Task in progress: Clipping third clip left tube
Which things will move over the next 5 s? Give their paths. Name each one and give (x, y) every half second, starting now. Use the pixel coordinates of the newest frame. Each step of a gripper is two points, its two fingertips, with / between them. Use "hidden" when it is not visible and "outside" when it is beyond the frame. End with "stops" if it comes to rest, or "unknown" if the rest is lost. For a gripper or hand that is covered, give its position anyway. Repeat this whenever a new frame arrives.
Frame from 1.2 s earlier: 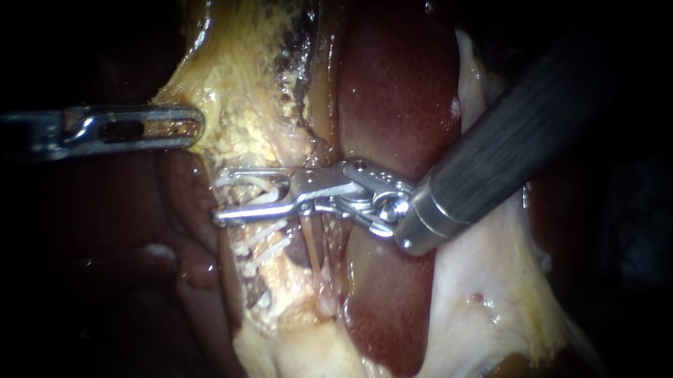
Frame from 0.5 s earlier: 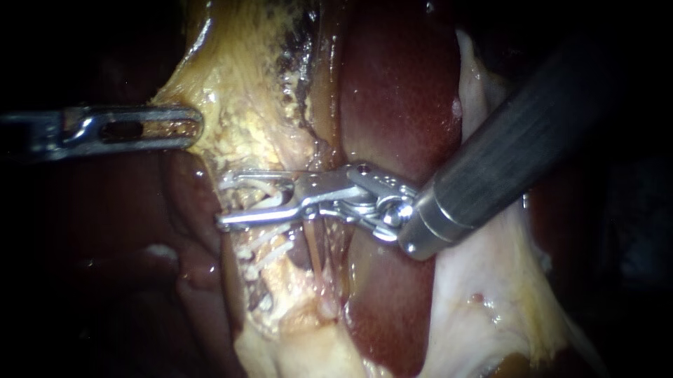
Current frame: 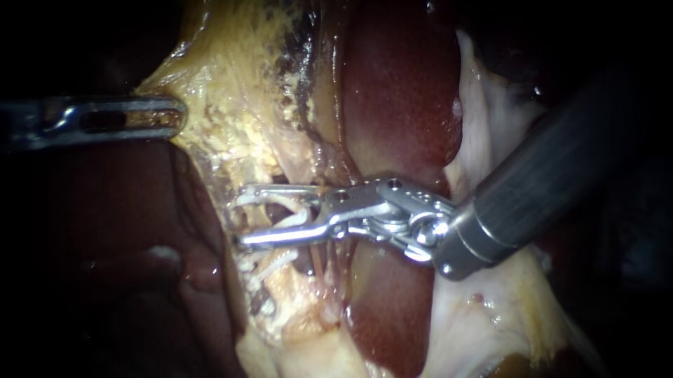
white surgical clip: (276, 213) (294, 215) (304, 225) (286, 226) (271, 235) (276, 241) (284, 233) (283, 239) (277, 249) (281, 260) (242, 262)
left gripper: (187, 113)/(183, 120) (177, 110)/(172, 117) (173, 111)/(169, 118) (173, 114)/(169, 120) (173, 114)/(169, 121) (173, 114)/(169, 120) stops
right gripper: (240, 192)/(240, 242) (257, 192)/(258, 243) (269, 209)/(270, 253) (254, 208)/(253, 254) (239, 218)/(239, 266) (244, 224)/(247, 274) (249, 217)/(258, 265) (248, 223)/(257, 270) (242, 232)/(250, 282) (245, 244)/(257, 295) (204, 252)/(217, 292)

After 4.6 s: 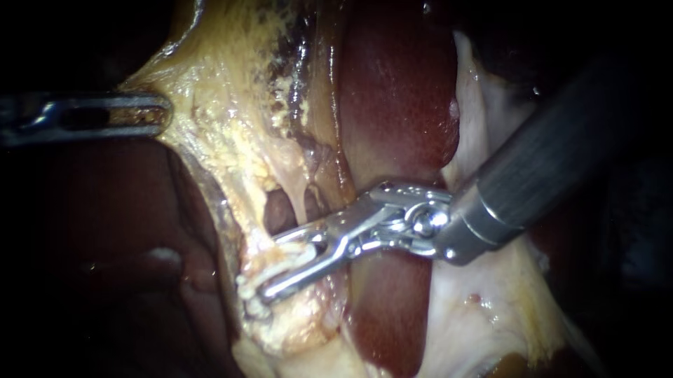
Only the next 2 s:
white surgical clip: (284, 262) (231, 262) (227, 244) (222, 225) (218, 206)
right gripper: (247, 247)/(261, 297) (193, 253)/(206, 291) (189, 237)/(199, 266) (185, 220)/(191, 240) (181, 204)/(184, 215)

